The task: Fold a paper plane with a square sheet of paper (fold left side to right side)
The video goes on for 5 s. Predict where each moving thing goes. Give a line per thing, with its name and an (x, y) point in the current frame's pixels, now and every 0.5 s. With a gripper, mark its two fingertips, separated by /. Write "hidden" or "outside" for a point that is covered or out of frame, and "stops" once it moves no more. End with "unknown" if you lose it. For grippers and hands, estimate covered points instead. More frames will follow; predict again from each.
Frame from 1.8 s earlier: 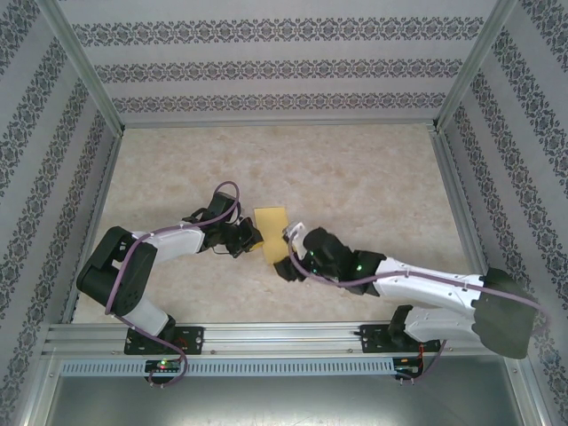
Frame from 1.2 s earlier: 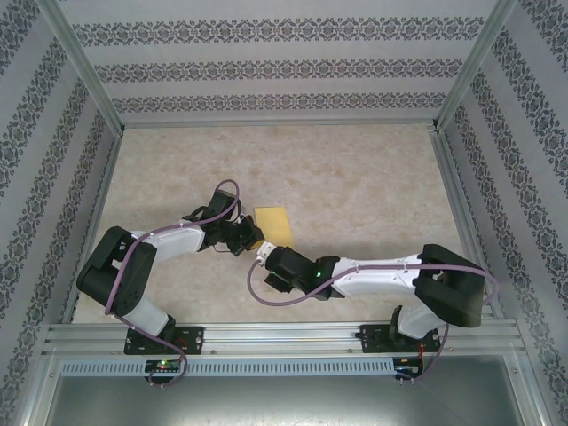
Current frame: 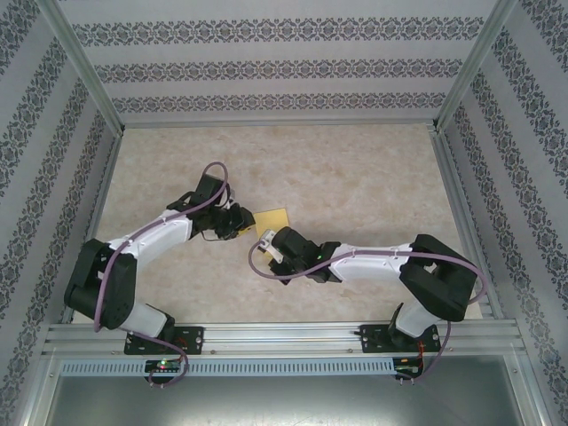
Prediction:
robot's left gripper: (250, 228)/(254, 225) (276, 219)/(278, 219) (279, 225)/(279, 225) (280, 226)/(281, 226) (280, 226)/(281, 226) (280, 226)/(281, 226) (280, 226)/(281, 226) (280, 226)/(281, 226) (280, 226)/(281, 226) (277, 215)/(284, 212) (260, 216)/(262, 215)
robot's right gripper: (274, 262)/(274, 262) (274, 260)/(274, 260) (279, 250)/(279, 250) (287, 247)/(287, 247) (287, 249)/(287, 249) stops

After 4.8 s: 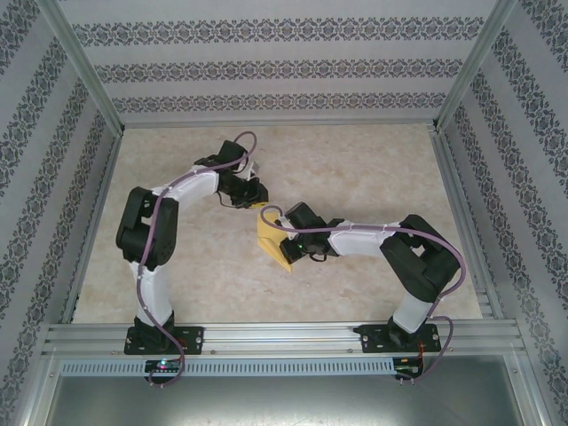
robot's left gripper: (264, 204)/(269, 203) (268, 231)/(270, 230) (275, 244)/(276, 244) (271, 250)/(271, 250) stops
robot's right gripper: (285, 250)/(285, 250) (285, 251)/(285, 251) (285, 251)/(285, 251) (285, 251)/(285, 251) (281, 239)/(286, 237) (277, 255)/(281, 253) (274, 270)/(278, 269) (278, 269)/(281, 268) (280, 270)/(284, 270) (294, 275)/(294, 275) (286, 265)/(286, 265)

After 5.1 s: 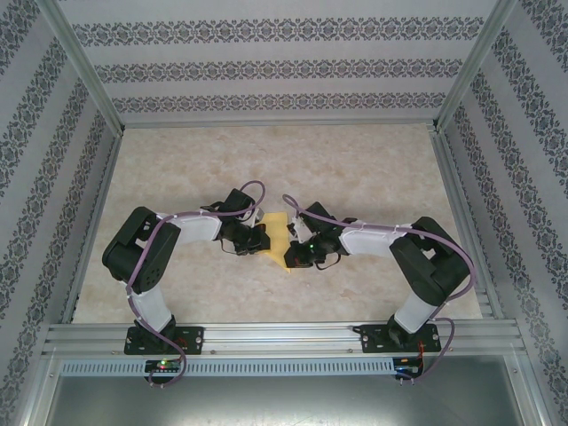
robot's left gripper: (269, 250)/(270, 249) (269, 240)/(273, 239) (282, 255)/(283, 255) (279, 258)/(280, 258) (275, 256)/(276, 256) (267, 249)/(269, 248) (256, 242)/(258, 241) (240, 228)/(250, 225) (250, 240)/(261, 234) (254, 248)/(266, 241) (253, 246)/(266, 239)
robot's right gripper: (286, 265)/(286, 265) (288, 268)/(288, 268) (289, 268)/(289, 268) (290, 268)/(290, 268) (290, 268)/(290, 268) (289, 267)/(289, 267) (289, 267)/(289, 267) (292, 259)/(295, 259) (285, 242)/(294, 241) (287, 242)/(287, 242) (291, 243)/(291, 243)

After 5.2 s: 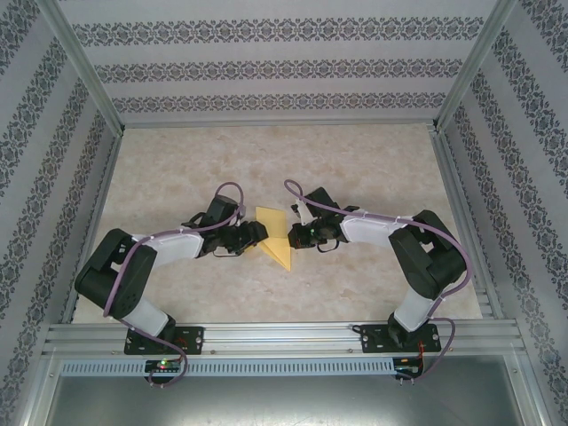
robot's left gripper: (256, 244)/(267, 237) (265, 236)/(269, 234) (268, 229)/(272, 226) (268, 230)/(272, 227) (266, 231)/(272, 227) (253, 228)/(266, 218) (240, 232)/(252, 222) (253, 246)/(261, 240) (263, 239)/(271, 234) (269, 239)/(277, 233) (269, 239)/(277, 234)
robot's right gripper: (291, 242)/(291, 242) (290, 230)/(300, 227) (278, 258)/(289, 252) (278, 257)/(288, 252) (282, 256)/(286, 254) (283, 256)/(285, 255) (280, 260)/(281, 260) (282, 262)/(283, 261) (283, 259)/(284, 259) (283, 258)/(284, 258) (281, 257)/(288, 256)

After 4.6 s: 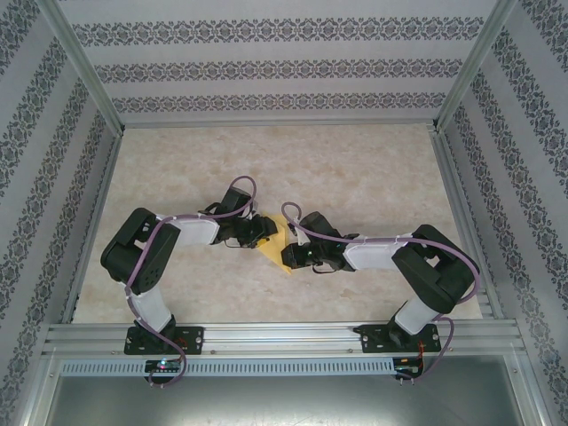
robot's left gripper: (269, 239)/(277, 233) (269, 239)/(277, 233) (269, 239)/(277, 234) (269, 239)/(277, 233) (269, 239)/(277, 234) (268, 237)/(277, 231) (267, 238)/(276, 233) (268, 239)/(276, 234) (264, 237)/(273, 232) (279, 231)/(283, 229) (276, 234)/(281, 232)
robot's right gripper: (283, 258)/(285, 258) (281, 253)/(291, 253) (281, 239)/(287, 241) (284, 242)/(284, 242) stops

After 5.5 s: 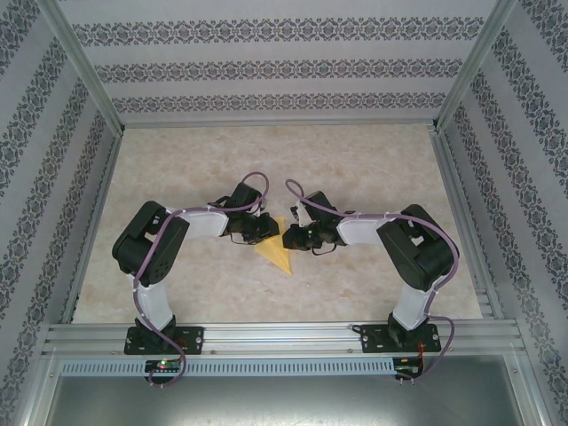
robot's right gripper: (284, 245)/(286, 245) (282, 239)/(286, 239) (275, 262)/(279, 262) (276, 264)/(280, 264) (277, 266)/(280, 266) (279, 267)/(281, 267) (281, 271)/(283, 271) (283, 271)/(284, 271) (287, 275)/(288, 275) (288, 266)/(289, 266) (286, 265)/(287, 265)

